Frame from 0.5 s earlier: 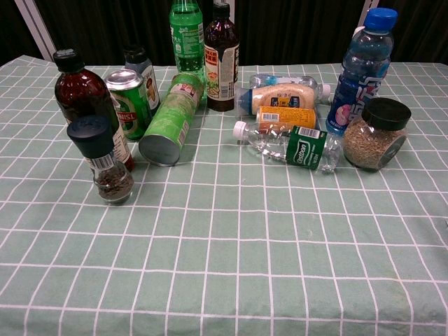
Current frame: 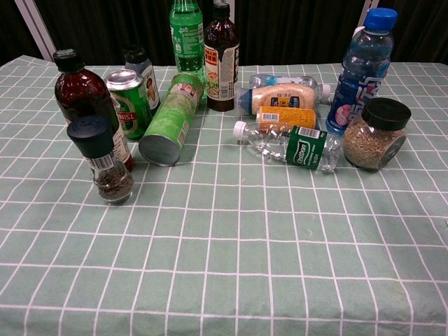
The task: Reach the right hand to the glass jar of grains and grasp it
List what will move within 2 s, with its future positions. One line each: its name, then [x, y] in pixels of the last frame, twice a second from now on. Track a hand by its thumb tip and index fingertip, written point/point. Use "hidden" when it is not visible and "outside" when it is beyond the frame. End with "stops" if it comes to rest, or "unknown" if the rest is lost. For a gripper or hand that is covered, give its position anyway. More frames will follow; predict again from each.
glass jar of grains with black lid: [376, 134] [376, 134] [374, 134] [345, 123] [268, 86]
clear water bottle with green label: [289, 146] [289, 146] [287, 147] [276, 156] [265, 176]
right robot hand: outside [440, 133]/[357, 102] [404, 156]/[324, 125] [361, 146]/[307, 119] [281, 119]/[223, 74]

